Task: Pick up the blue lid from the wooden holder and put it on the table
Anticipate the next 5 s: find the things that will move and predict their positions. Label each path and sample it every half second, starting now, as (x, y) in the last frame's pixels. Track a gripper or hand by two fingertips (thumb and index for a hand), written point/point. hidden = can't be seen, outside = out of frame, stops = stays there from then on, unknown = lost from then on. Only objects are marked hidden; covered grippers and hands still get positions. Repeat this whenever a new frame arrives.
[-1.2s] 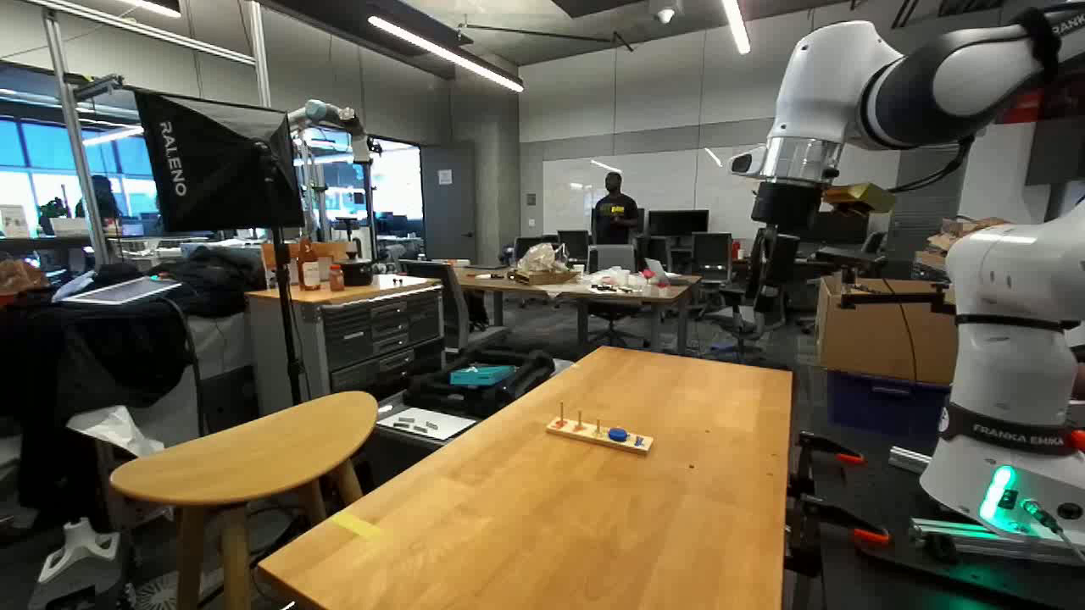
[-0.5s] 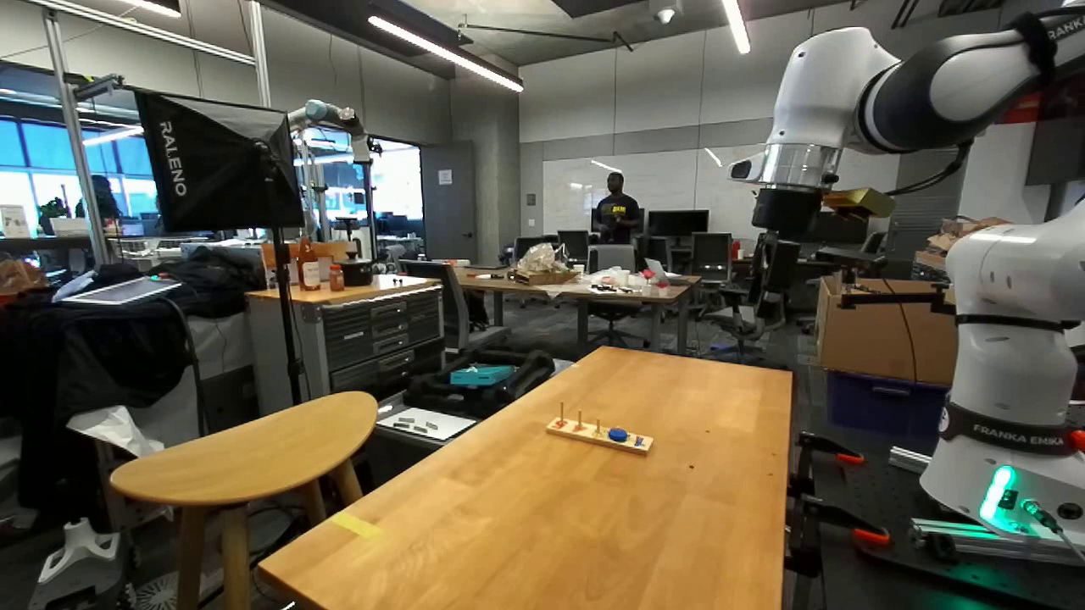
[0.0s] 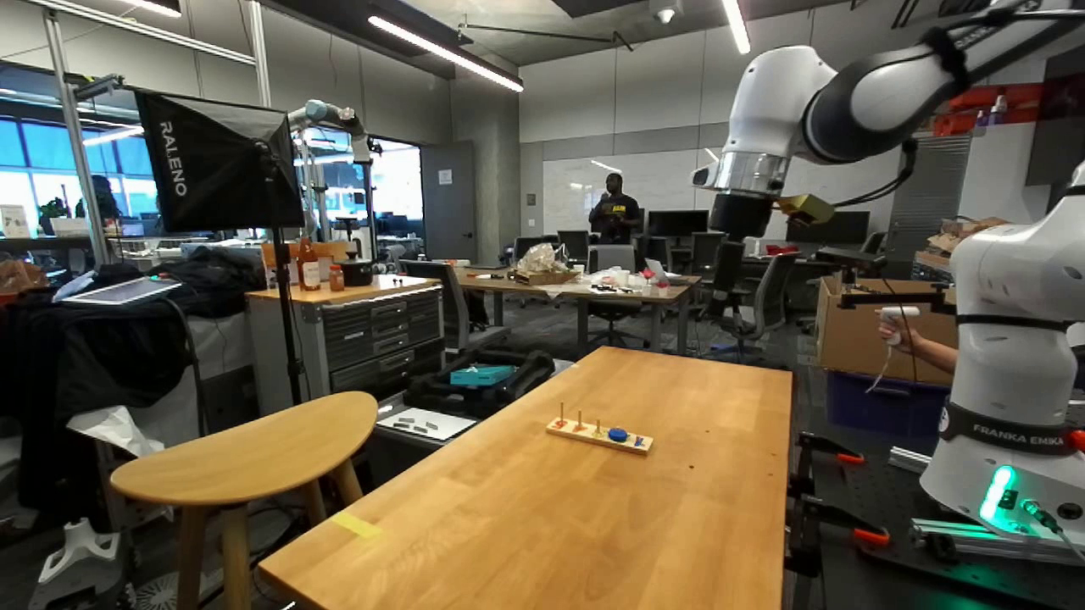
blue round lid: (617, 434) (617, 434) (617, 434) (617, 434) (617, 434) (617, 434) (613, 434) (606, 434) (601, 407) (608, 374) (620, 389)
human hand: (895, 317)/(880, 327) (869, 347)/(854, 355) (850, 366)/(836, 373) (844, 377)/(830, 385) (841, 384)/(828, 393) (839, 387)/(825, 395) (843, 381)/(829, 388) (855, 366)/(840, 373) (872, 363)/(859, 370) (875, 394)/(861, 401) (879, 382)/(865, 390)
gripper: (716, 304)/(717, 315) (665, 336)/(651, 346) (639, 379)/(622, 393) (622, 403)/(604, 418) (622, 416)/(604, 432) (623, 425)/(605, 442) (610, 433)/(600, 443) (607, 432)/(598, 440) (594, 401)/(585, 407) (610, 372)/(600, 377) (628, 385)/(618, 391)

